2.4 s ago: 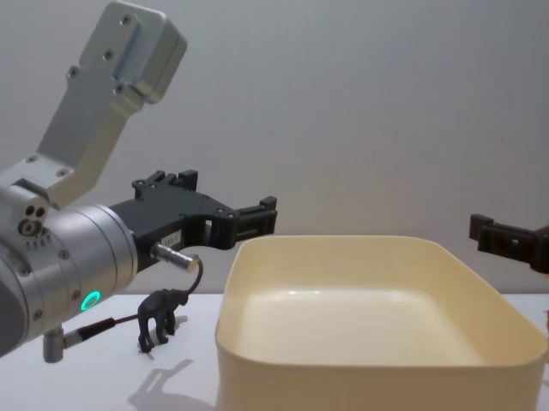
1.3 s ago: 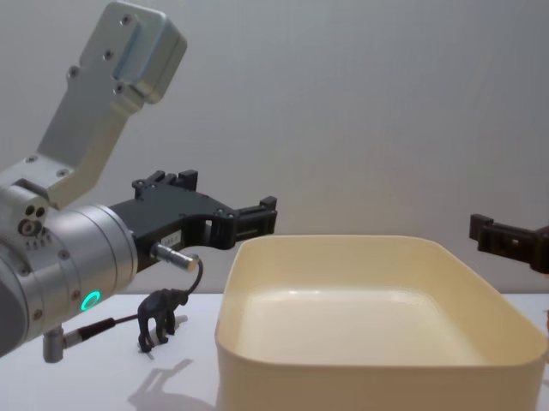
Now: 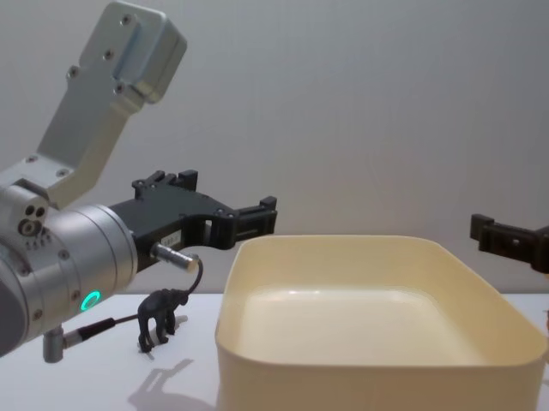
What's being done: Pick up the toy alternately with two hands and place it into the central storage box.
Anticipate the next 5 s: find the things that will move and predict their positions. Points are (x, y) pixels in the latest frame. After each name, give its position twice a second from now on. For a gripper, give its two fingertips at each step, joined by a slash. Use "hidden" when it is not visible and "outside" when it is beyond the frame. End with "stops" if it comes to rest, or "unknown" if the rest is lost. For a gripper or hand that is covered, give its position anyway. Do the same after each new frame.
orange striped toy tiger: (547, 324) (547, 324) (547, 324) (547, 324) (547, 324) (547, 303) (547, 270) (547, 236) (518, 182) (420, 255) (340, 327)
right gripper: (476, 227)/(547, 214) outside outside outside (543, 327)/(547, 317) outside outside outside (483, 144)/(506, 138) (416, 169)/(449, 160) (366, 182)/(417, 170)

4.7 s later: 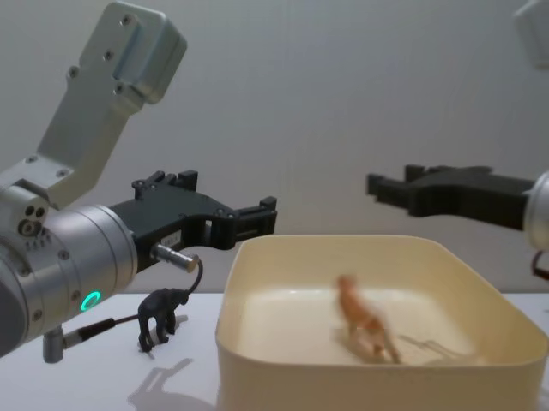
orange striped toy tiger: (365, 320) (323, 332) (315, 334) (315, 334) (315, 334) (315, 334) (315, 334) (313, 335) (309, 338) (309, 338) (314, 334)
yellow toy sheep: (547, 277) (547, 277) (547, 277) (547, 277) (547, 277) (547, 277) (547, 277) (547, 283) (547, 298) (546, 301) (543, 227)
right gripper: (371, 185)/(411, 175) (363, 180)/(421, 166) (459, 132)/(524, 123) outside outside outside outside outside (539, 312)/(547, 295) (541, 307)/(547, 297) (534, 235)/(547, 228)

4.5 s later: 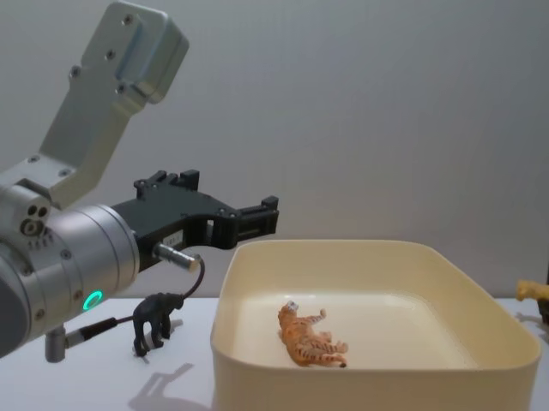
yellow toy sheep: (546, 301) (543, 227) (537, 156) (509, 110) (430, 190) (345, 326) (351, 328) stops
left gripper: (192, 178)/(272, 206) (191, 179)/(271, 207) (190, 179)/(270, 207) (190, 179)/(270, 207) (190, 179)/(270, 207) (190, 179)/(270, 207) (190, 179)/(270, 207) (190, 179)/(270, 207) (188, 179)/(269, 206) (153, 177)/(235, 201) (143, 210)/(221, 234)
right gripper: (541, 307)/(547, 297) (534, 235)/(547, 228) (524, 164)/(543, 160) (492, 115)/(511, 114) (417, 130)/(444, 128) (335, 159)/(377, 155) (357, 142)/(404, 140) (443, 113)/(495, 115) (483, 99)/(535, 102) (496, 94)/(547, 97) (499, 92)/(547, 96)

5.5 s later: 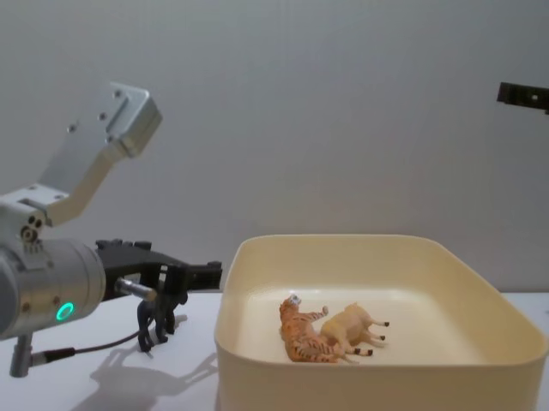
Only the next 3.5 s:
black toy panther: (160, 315) (160, 315) (160, 315) (155, 314) (148, 308) (159, 265) (208, 236) (257, 207)
left gripper: (144, 251)/(215, 272) (121, 274)/(191, 287) (121, 300)/(183, 302) (144, 309)/(173, 313) (145, 307)/(166, 309) (157, 265)/(178, 268) (208, 236)/(225, 241) (259, 206)/(273, 214)

